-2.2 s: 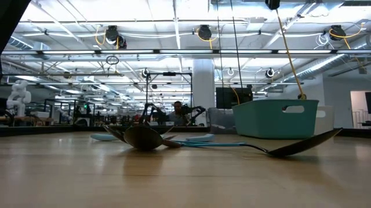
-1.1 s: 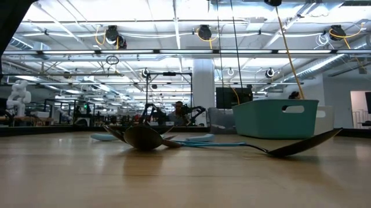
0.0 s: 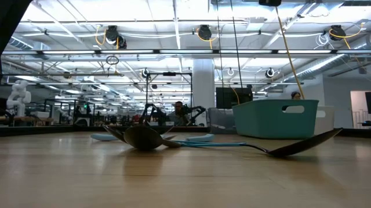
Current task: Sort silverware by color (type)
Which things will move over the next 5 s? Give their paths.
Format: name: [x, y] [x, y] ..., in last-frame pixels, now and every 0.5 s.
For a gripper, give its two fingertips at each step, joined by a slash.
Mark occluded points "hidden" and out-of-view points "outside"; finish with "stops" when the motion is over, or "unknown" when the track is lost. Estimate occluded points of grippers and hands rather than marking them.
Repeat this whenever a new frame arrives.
spoon with grey handle: hidden hidden hidden hidden hidden hidden hidden [242, 31] [242, 38] [248, 28] [251, 24]
robot's left gripper: outside outside outside outside outside outside [235, 2]/[236, 2] [217, 29]/[217, 28] [222, 30]/[222, 29] [227, 22]/[228, 22] [229, 20]/[229, 20]
robot's right gripper: outside outside outside outside outside outside/[274, 12] [273, 7]/[280, 31] [274, 15]/[277, 32] [267, 29]/[270, 35] [267, 34]/[270, 37] [267, 38]/[268, 39]

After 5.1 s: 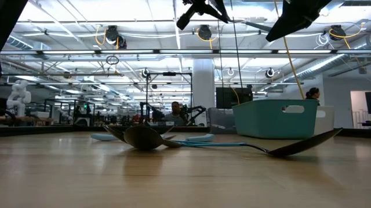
spoon with grey handle: [251, 24] [253, 27] [265, 33] [273, 37] [280, 42] [293, 45] hidden hidden hidden hidden hidden
robot's left gripper: [229, 20]/[229, 19] [226, 23]/[232, 16] [210, 24]/[221, 12] [208, 22]/[217, 10] [205, 27]/[212, 16] [202, 31]/[208, 21] [200, 34]/[206, 27] [196, 34]/[201, 27] [205, 34]/[209, 25] [203, 36]/[207, 26] [202, 37]/[207, 28]
robot's right gripper: [267, 38]/[268, 39] [269, 40]/[270, 41] [282, 46]/[283, 46] [285, 44]/[287, 45] [287, 47]/[290, 49] [298, 52]/[301, 53] [309, 49]/[312, 50] [306, 55]/[309, 55] [305, 66]/[308, 66] [304, 83]/[306, 83] [308, 98]/[310, 97]

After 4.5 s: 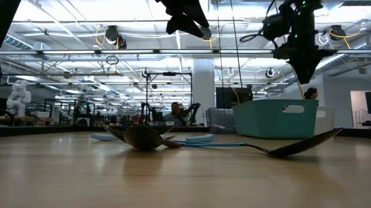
robot's left gripper: [203, 36]/[207, 26] [202, 37]/[207, 28] [201, 36]/[206, 26] [200, 34]/[205, 24] [200, 34]/[205, 24] [200, 34]/[205, 24] [200, 34]/[204, 25] [200, 34]/[204, 24] [203, 23]/[206, 11] [177, 70]/[177, 62] [133, 105]/[126, 102]
robot's right gripper: [304, 83]/[306, 83] [308, 98]/[310, 97] [303, 107]/[305, 106] [303, 109]/[305, 108] [302, 109]/[304, 108] [300, 109]/[305, 108] [288, 78]/[296, 80] [279, 57]/[287, 61] [267, 41]/[274, 48] [276, 42]/[283, 48] [297, 46]/[303, 51]

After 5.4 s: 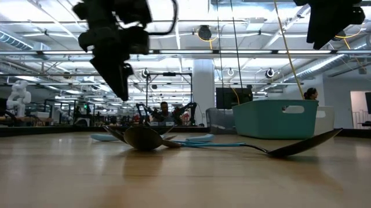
spoon with pale blue-grey handle: [133, 138] [133, 138] [133, 138] [133, 138] [133, 137] [134, 136] [133, 136] [129, 136] [118, 134] [133, 110] [169, 66]
metal spoon with large dark bowl: [145, 139] [145, 139] [145, 139] [143, 139] [142, 139] [143, 139] [143, 139] [145, 139] [153, 139] [157, 139] [157, 139]
robot's left gripper: [126, 101]/[121, 97] [123, 102]/[116, 100] [132, 116]/[124, 114] [131, 133]/[122, 133] [133, 138]/[125, 138] [141, 135]/[134, 136] [137, 145]/[133, 147] [133, 146]/[132, 146] [115, 138]/[115, 138] [137, 113]/[137, 113] [182, 66]/[182, 65]
robot's right gripper: [308, 43]/[314, 48] [295, 37]/[302, 43] [291, 35]/[299, 42] [294, 38]/[301, 44] [291, 37]/[299, 43] [292, 37]/[299, 43] [291, 37]/[298, 43] [292, 39]/[300, 44] [287, 37]/[295, 42] [281, 34]/[289, 39] [271, 26]/[280, 34]

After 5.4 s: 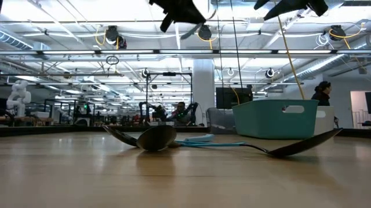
spoon with pale blue-grey handle: [199, 26] [208, 3] [208, 0] hidden hidden hidden hidden hidden hidden hidden hidden
robot's left gripper: [205, 23]/[205, 22] outside outside outside outside outside outside outside outside outside outside
robot's right gripper: [255, 9]/[264, 18] outside/[243, 2] outside/[229, 3] outside/[210, 9] [203, 1]/[205, 4] outside outside outside stops

